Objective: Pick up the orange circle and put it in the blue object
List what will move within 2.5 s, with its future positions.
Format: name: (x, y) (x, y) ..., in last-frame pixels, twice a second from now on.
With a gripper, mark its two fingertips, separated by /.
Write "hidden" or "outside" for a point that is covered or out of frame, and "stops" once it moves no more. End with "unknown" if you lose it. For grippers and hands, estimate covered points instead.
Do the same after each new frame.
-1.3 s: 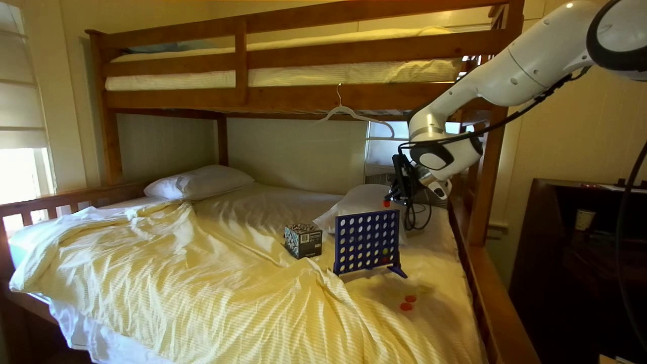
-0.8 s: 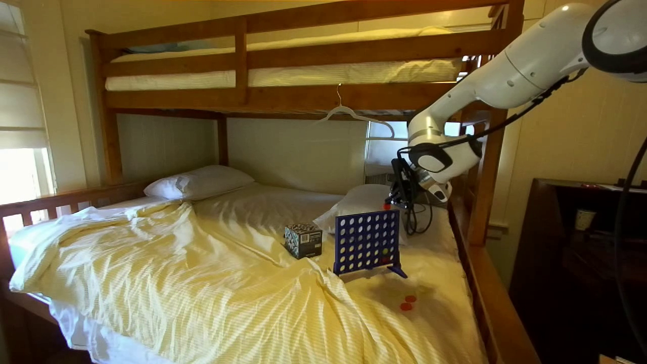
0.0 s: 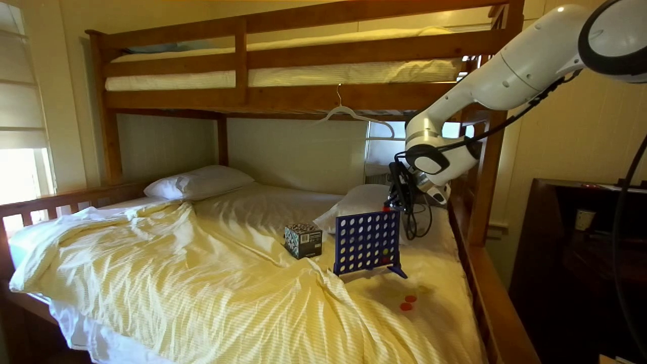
orange game disc: (386, 210) (386, 224) (385, 238) (385, 244) stops
gripper: (387, 206)/(387, 205) (387, 207)/(386, 206) (388, 212)/(385, 203) (388, 214)/(380, 193) (398, 225)/(382, 205) (414, 231)/(393, 217)

